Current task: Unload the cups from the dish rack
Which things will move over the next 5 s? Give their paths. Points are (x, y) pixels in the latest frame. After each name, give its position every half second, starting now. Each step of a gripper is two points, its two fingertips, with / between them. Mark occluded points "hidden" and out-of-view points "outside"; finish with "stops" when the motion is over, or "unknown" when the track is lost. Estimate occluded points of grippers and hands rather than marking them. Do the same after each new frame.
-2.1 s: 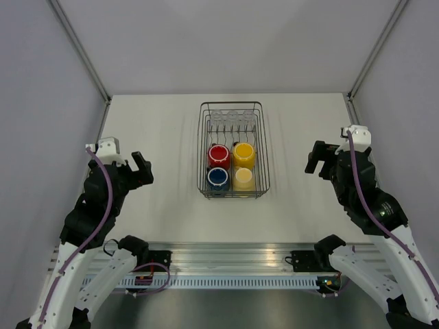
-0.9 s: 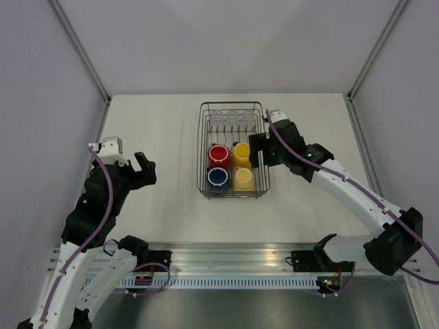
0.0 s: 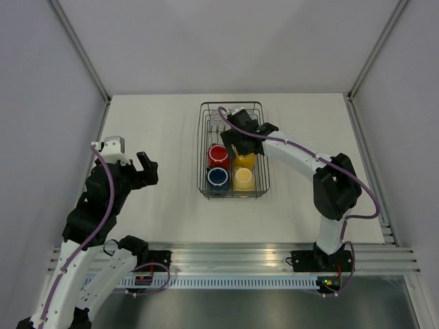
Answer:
bright yellow mug with black handle: (244, 156) (246, 157) (246, 158) (247, 159) (248, 154) (244, 137) (224, 135) (207, 139) (192, 149) (192, 151) (181, 143)
robot's left gripper: (130, 166)/(156, 163) (130, 166)/(156, 163) (131, 166)/(157, 163) (131, 167)/(157, 164) (131, 167)/(157, 164) (141, 165)/(165, 164) (187, 159)/(195, 166) (193, 151)/(196, 161) (195, 158)/(195, 158) (195, 159)/(195, 160) (187, 150)/(188, 150)
robot's right gripper: (235, 154)/(256, 145) (236, 156)/(257, 148) (236, 156)/(256, 149) (237, 156)/(256, 149) (238, 151)/(258, 144) (236, 132)/(258, 126) (218, 131)/(234, 128) (199, 134)/(208, 134) (187, 145)/(194, 145) (192, 145)/(200, 144) (216, 132)/(227, 130)

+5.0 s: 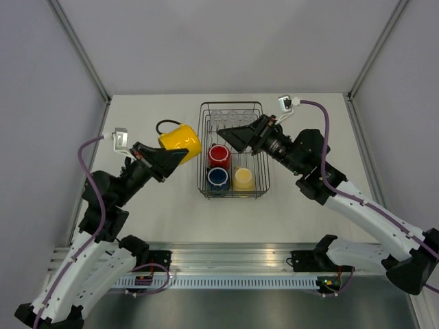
bright yellow mug with black handle: (180, 143) (159, 128) (156, 130) (163, 135) (166, 142) stops
robot's left gripper: (186, 147)/(187, 147) (167, 128)/(169, 128) (167, 129)/(168, 129) (174, 133)/(175, 133) (176, 143)/(177, 143) (171, 143)/(182, 141) (152, 123)/(175, 117) (140, 141)/(165, 138) (136, 163)/(161, 160) (141, 163)/(166, 160) (144, 164)/(168, 161)
robot's right gripper: (220, 131)/(232, 129) (258, 136)/(279, 132) (266, 158)/(290, 152) (268, 167)/(291, 160) (260, 175)/(282, 167) (256, 175)/(278, 167) (237, 162)/(259, 157) (223, 153)/(247, 148) (213, 156)/(236, 149) (210, 156)/(232, 149) (210, 158)/(231, 151)

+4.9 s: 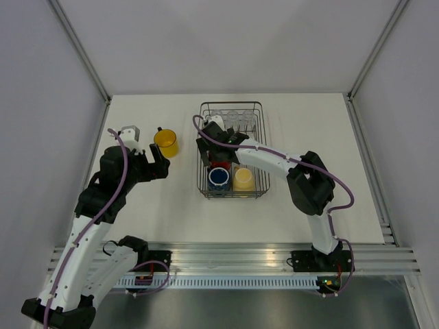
red mug with black handle: (220, 157) (221, 154) (223, 151) (224, 148) (223, 137) (221, 136) (213, 141) (209, 146) (208, 148) (207, 148) (194, 142)
robot's left gripper: (144, 164)/(168, 161) (144, 164)/(169, 162) (144, 164)/(169, 162) (145, 164)/(170, 162) (169, 157)/(187, 160) (190, 147)/(197, 162) (205, 151)/(205, 165) (207, 157)/(207, 163) (206, 157)/(206, 157) (203, 160)/(203, 160) (193, 149)/(193, 149)
robot's right gripper: (210, 159)/(231, 151) (210, 157)/(231, 151) (212, 153)/(233, 146) (214, 143)/(237, 135) (217, 132)/(240, 125) (216, 135)/(236, 129) (211, 139)/(226, 134) (212, 142)/(220, 138) (210, 147)/(216, 142) (210, 149)/(217, 143) (231, 138)/(241, 134)

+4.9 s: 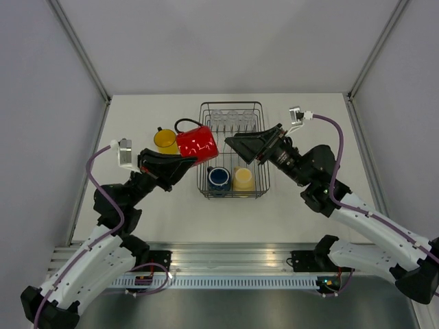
red mug with black handle: (197, 145) (166, 123) (135, 144) (133, 143) (136, 144) stops
robot's left gripper: (195, 154)/(195, 154) (170, 122)/(170, 122) (142, 138)/(142, 138) (142, 139)/(142, 139) (147, 143)/(147, 143) (141, 142)/(150, 141) (116, 123)/(139, 116) (121, 145)/(144, 135) (137, 165)/(160, 159) stops
robot's right gripper: (227, 138)/(235, 134) (251, 136)/(270, 133) (253, 149)/(276, 143) (251, 157)/(273, 148) (248, 162)/(269, 150) (246, 162)/(267, 151) (230, 166)/(251, 156) (231, 167)/(254, 158) (232, 175)/(254, 166) (236, 183)/(256, 175) (239, 183)/(257, 175)

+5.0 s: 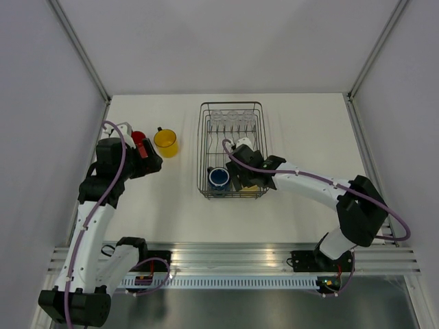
pale yellow mug: (249, 180) (250, 172) (240, 160) (235, 158) (232, 160) (232, 162) (226, 162) (195, 148) (165, 157) (159, 168) (162, 171)
robot's left gripper: (138, 165)/(161, 159) (146, 161)/(168, 158) (198, 161)/(206, 168) (220, 162)/(219, 179) (226, 172)/(225, 181) (223, 172)/(223, 172) (217, 173)/(217, 173) (195, 151)/(195, 151) (168, 154)/(168, 154) (167, 167)/(167, 167) (171, 167)/(171, 167)
robot's right gripper: (239, 183)/(257, 175) (240, 170)/(260, 163) (233, 156)/(252, 148) (232, 158)/(245, 150) (229, 158)/(237, 153) (230, 161)/(233, 158) (235, 157)/(242, 153) (258, 145)/(275, 144) (251, 156)/(272, 153) (250, 161)/(272, 156) (249, 163)/(271, 156)

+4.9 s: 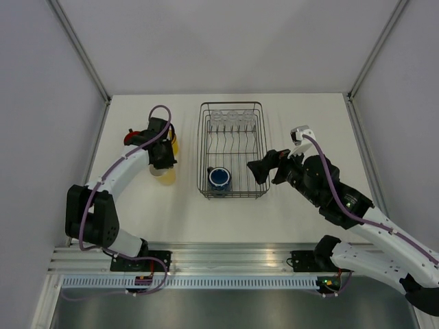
robot's left gripper: (171, 166)/(171, 166) (169, 167)/(171, 167) (168, 165)/(175, 164) (153, 154)/(177, 151) (136, 162)/(161, 163) (138, 165)/(162, 166) (139, 165)/(164, 166) stops
robot's right gripper: (249, 162)/(271, 156) (249, 163)/(271, 157) (248, 164)/(270, 157) (231, 170)/(252, 162) (213, 173)/(236, 164) (212, 180)/(234, 170) (209, 181)/(230, 171) (209, 181)/(229, 171) (209, 178)/(230, 169) (210, 177)/(229, 168) (217, 177)/(236, 168)

